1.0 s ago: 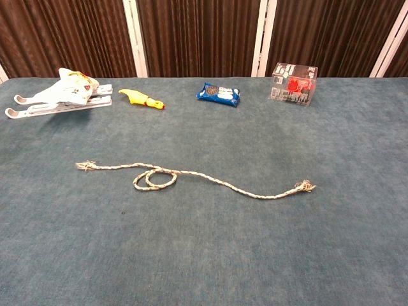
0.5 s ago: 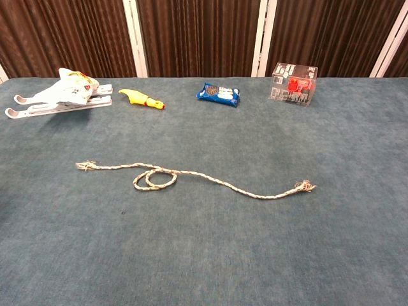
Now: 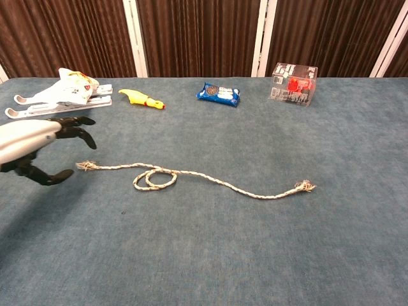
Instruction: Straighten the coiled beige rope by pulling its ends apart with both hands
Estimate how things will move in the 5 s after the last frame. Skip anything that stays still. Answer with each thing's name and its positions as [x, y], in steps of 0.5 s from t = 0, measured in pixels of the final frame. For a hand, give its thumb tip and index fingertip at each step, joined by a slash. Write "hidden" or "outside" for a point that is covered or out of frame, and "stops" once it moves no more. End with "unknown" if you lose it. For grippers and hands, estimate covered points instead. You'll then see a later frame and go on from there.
beige rope: [185, 176] [185, 176] [185, 176] [183, 176] [181, 176] [179, 176] [178, 176] [177, 176] [178, 177] [194, 176] [212, 156]
left robot hand: [72, 171]/[95, 148] [85, 172]/[99, 159] [90, 172]/[96, 167] [88, 168]/[90, 164] [80, 161]/[81, 157] [71, 157]/[73, 154] [68, 156]/[70, 152] [68, 156]/[70, 152] [63, 151]/[64, 147] [38, 140]/[40, 135] [13, 142]/[15, 138]
right robot hand: outside outside outside outside [372, 196]/[341, 151] [312, 195]/[296, 176] [305, 189]/[298, 180] [304, 189]/[301, 184] [309, 183]/[306, 178] [358, 151]/[355, 146] [404, 133]/[402, 128]

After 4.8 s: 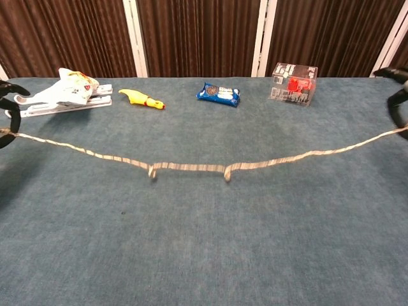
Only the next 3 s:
beige rope: [207, 162] [220, 146] [231, 149] [231, 167] [233, 173] [235, 178] [235, 178]
left robot hand: [12, 136]/[14, 132] [13, 150]/[15, 146] [17, 156]/[18, 152] [18, 164]/[20, 160] [14, 163]/[14, 137] [10, 161]/[9, 119] outside

